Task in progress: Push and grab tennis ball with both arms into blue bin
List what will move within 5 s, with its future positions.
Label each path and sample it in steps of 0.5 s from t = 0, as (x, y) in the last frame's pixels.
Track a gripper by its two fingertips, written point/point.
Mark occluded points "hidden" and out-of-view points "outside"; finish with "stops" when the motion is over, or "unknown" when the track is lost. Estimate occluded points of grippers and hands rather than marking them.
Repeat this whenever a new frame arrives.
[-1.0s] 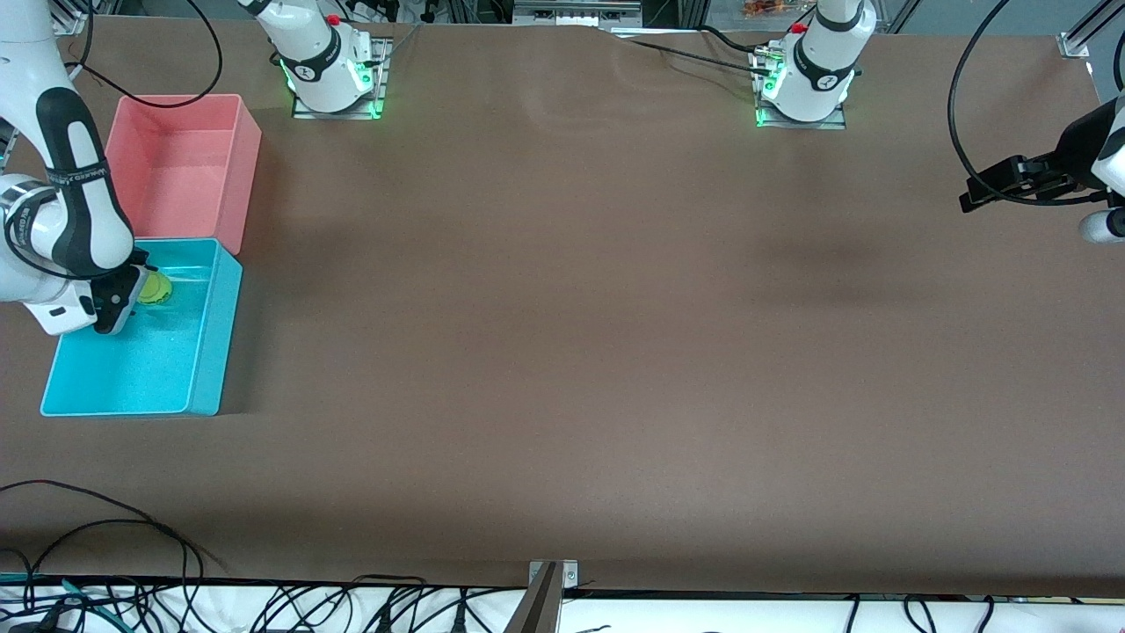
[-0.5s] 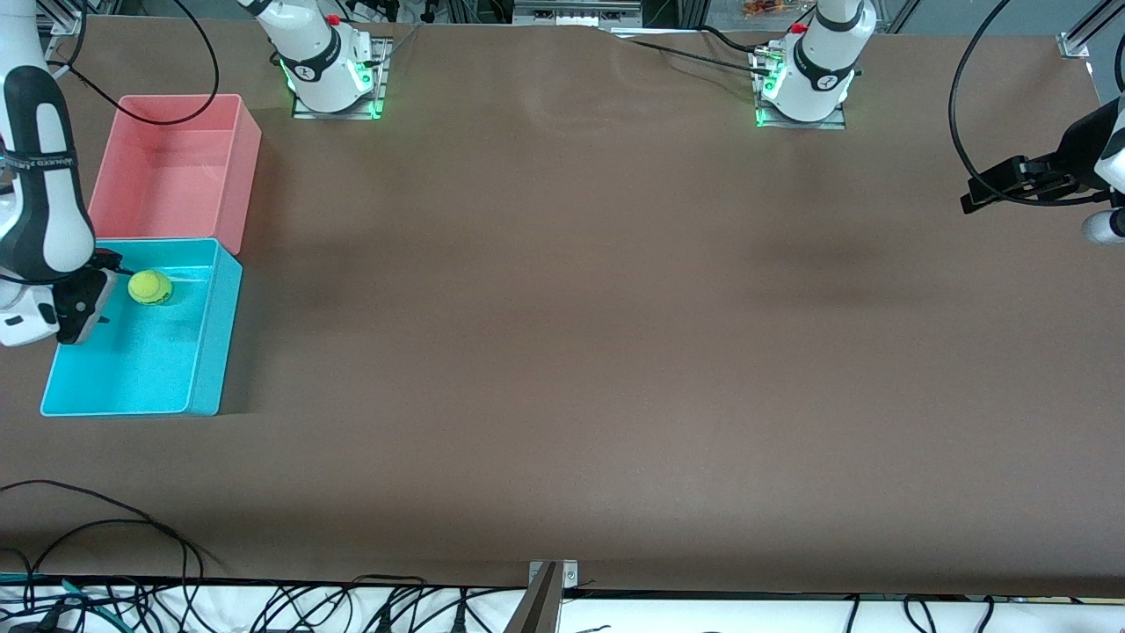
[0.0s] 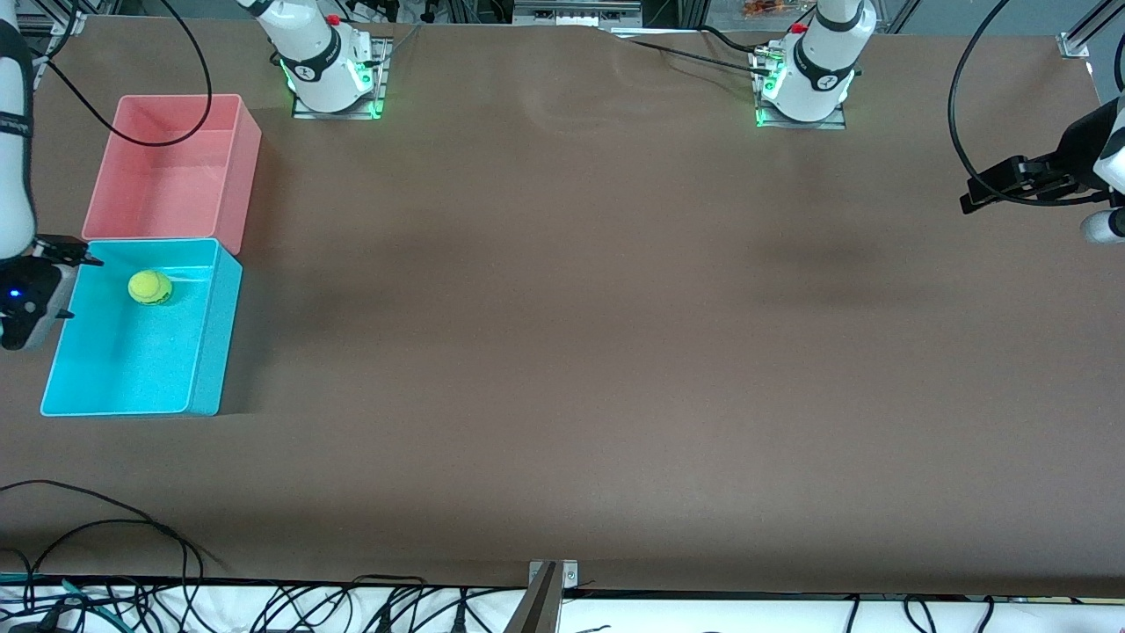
robot's left gripper: (966, 204)/(1035, 196) (966, 204)/(1035, 196) (960, 203)/(1030, 196) (953, 202)/(1023, 196) (942, 200)/(1012, 196) (937, 199)/(1008, 195) stops
robot's right gripper: (71, 313)/(98, 265) (38, 319)/(75, 270) (47, 318)/(101, 280) (45, 303)/(115, 299) outside/(56, 285) (20, 254)/(72, 278) (70, 246)/(126, 268) (76, 245)/(135, 265) (62, 236)/(123, 258) stops

